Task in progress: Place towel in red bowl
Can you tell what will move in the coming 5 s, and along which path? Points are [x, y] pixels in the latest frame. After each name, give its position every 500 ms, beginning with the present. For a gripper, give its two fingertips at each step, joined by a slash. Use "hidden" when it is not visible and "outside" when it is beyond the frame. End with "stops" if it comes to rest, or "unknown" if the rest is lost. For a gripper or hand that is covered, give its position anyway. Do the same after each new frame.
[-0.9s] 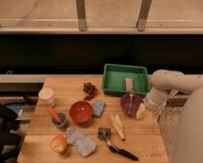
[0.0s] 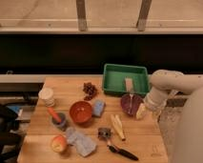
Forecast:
gray towel: [82, 142] [82, 142] [82, 142] [82, 142] [82, 142] [82, 142] [82, 142] [82, 142] [82, 142] [80, 146] [80, 147]
robot's right gripper: [138, 117]/[155, 118] [138, 117]/[155, 118] [138, 117]/[155, 118] [136, 116]/[153, 116] [116, 120]/[131, 116] [89, 134]/[102, 124] [76, 144]/[89, 131] [75, 146]/[87, 133] [74, 149]/[86, 136] [77, 149]/[85, 142] [81, 147]/[82, 146]

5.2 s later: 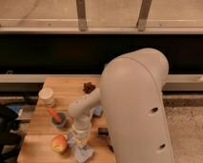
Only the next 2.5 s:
gray towel: [81, 147] [83, 140] [87, 125] [87, 111] [81, 110] [81, 112]
robot's right gripper: [81, 146]/[82, 145] [84, 138]/[85, 137] [88, 123]/[89, 122] [88, 106]/[90, 105] [82, 106]/[85, 104] [77, 113]/[88, 104]

